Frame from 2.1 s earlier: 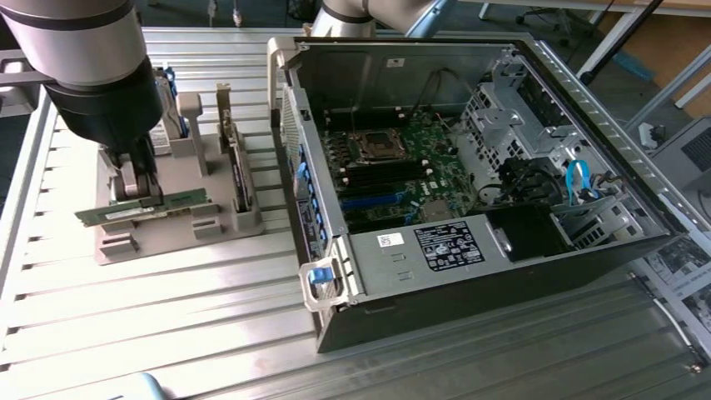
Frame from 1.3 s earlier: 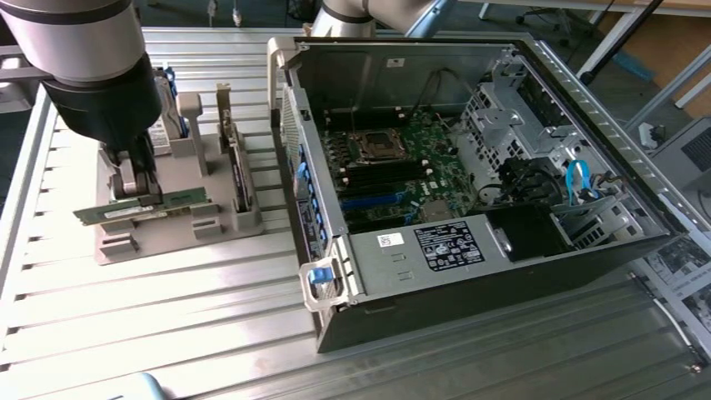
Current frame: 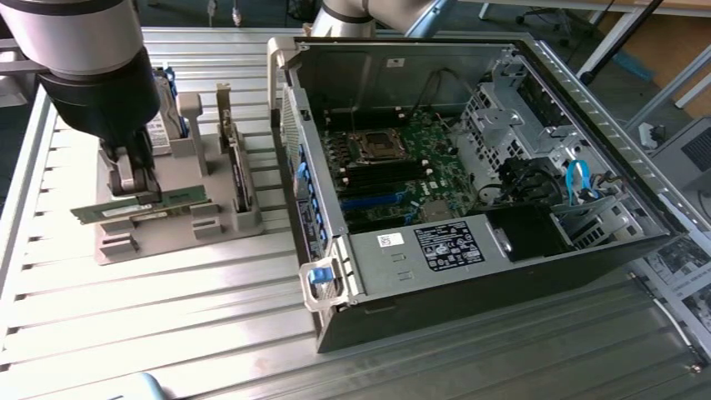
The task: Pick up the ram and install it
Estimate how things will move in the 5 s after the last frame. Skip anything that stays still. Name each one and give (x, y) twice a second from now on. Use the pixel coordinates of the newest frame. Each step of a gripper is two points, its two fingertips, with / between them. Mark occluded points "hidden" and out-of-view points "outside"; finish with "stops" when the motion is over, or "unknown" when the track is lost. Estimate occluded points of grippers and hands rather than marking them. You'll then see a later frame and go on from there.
green RAM stick: (139, 204) (138, 203) (137, 202) (136, 201) (135, 199) (134, 198) (133, 197) stops
gripper: (147, 198)/(147, 199) (146, 196)/(146, 198) (145, 194)/(145, 196) (145, 193)/(145, 195) (144, 191)/(144, 193) (143, 190)/(143, 191) (142, 189)/(142, 190) (141, 188)/(142, 189) stops

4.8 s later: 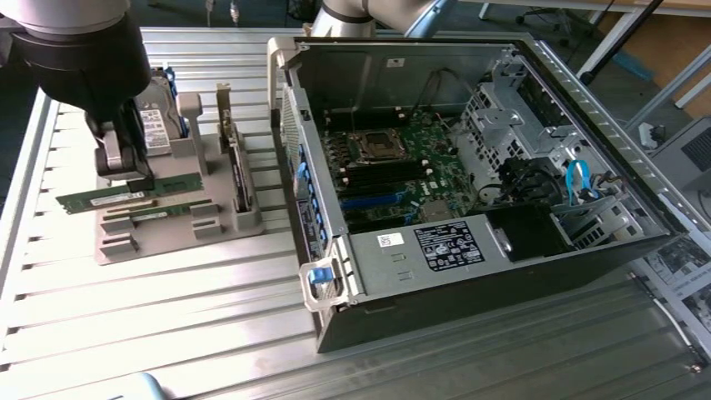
green RAM stick: (130, 193) (129, 192) (127, 191) (126, 189) (124, 187) (123, 186) (121, 184) (120, 182) (119, 180) stops
gripper: (139, 184)/(140, 186) (139, 183)/(139, 184) (138, 181)/(138, 183) (137, 179)/(137, 181) (135, 177)/(136, 179) (134, 175)/(134, 177) (133, 174)/(133, 175) (132, 172)/(132, 173) (131, 170)/(131, 172) stops

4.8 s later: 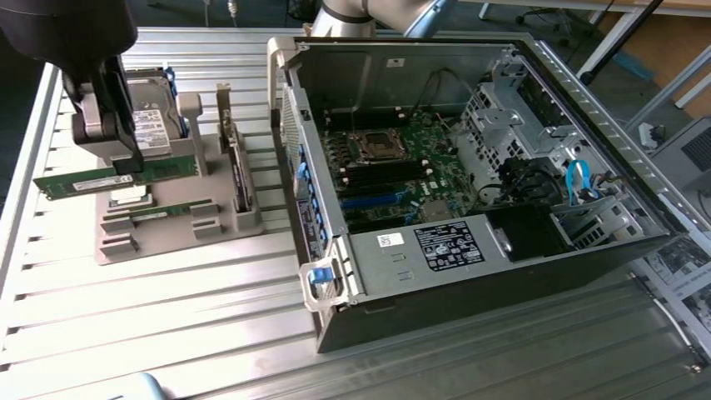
green RAM stick: (116, 178) (115, 176) (113, 175) (111, 173) (109, 172) (107, 169) (105, 167) (104, 165) (102, 163) (101, 160) (99, 157)
gripper: (129, 167)/(129, 168) (127, 164)/(128, 166) (126, 163)/(126, 164) (125, 161)/(125, 163) (124, 159)/(124, 161) (122, 157)/(122, 159) (121, 155)/(121, 156) (119, 152)/(119, 153) (118, 150)/(118, 151) stops

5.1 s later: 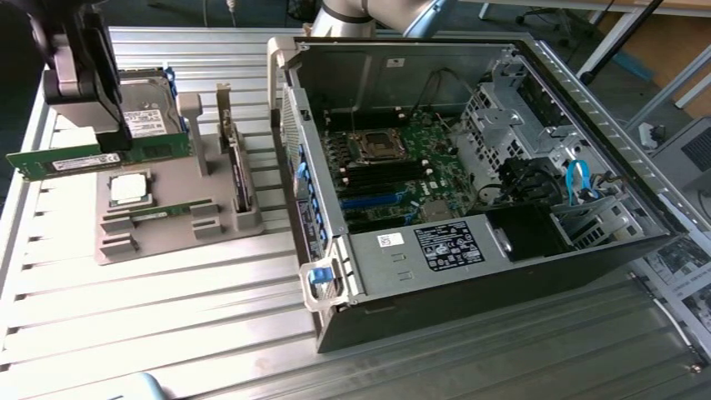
green RAM stick: (99, 157) (98, 153) (98, 146) (100, 135) (102, 123) (103, 113) (103, 113) (106, 113) (111, 113) (117, 113) (123, 112)
gripper: (116, 143)/(116, 145) (116, 140)/(116, 142) (115, 136)/(115, 137) (115, 128)/(115, 130) (117, 110)/(117, 112) (117, 102)/(117, 104) (117, 102)/(117, 104) (118, 102)/(118, 104) (124, 102)/(124, 103) (131, 101)/(131, 103) (136, 101)/(136, 103)

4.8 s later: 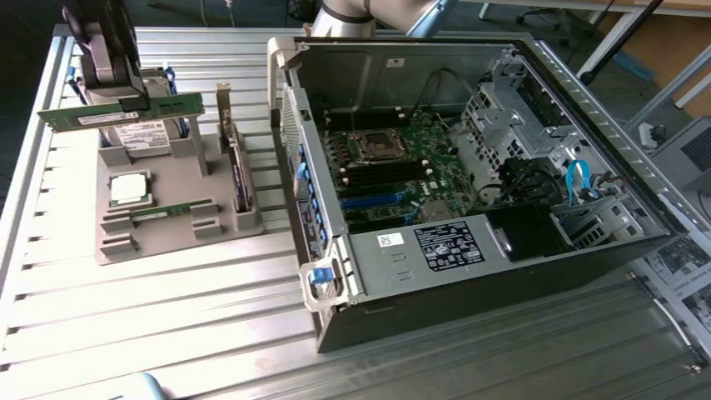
green RAM stick: (121, 112) (127, 112) (133, 112) (140, 112) (147, 111) (153, 111) (160, 110) (167, 110) (173, 110) (178, 109) (182, 109)
gripper: (134, 101)/(134, 103) (139, 101)/(140, 103) (146, 101)/(146, 102) (152, 100)/(153, 102) (159, 100)/(159, 102) (166, 100)/(167, 102) (174, 100)/(174, 101) (179, 99)/(179, 101) (184, 99)/(185, 101) (189, 99)/(189, 101) (194, 99)/(194, 100)

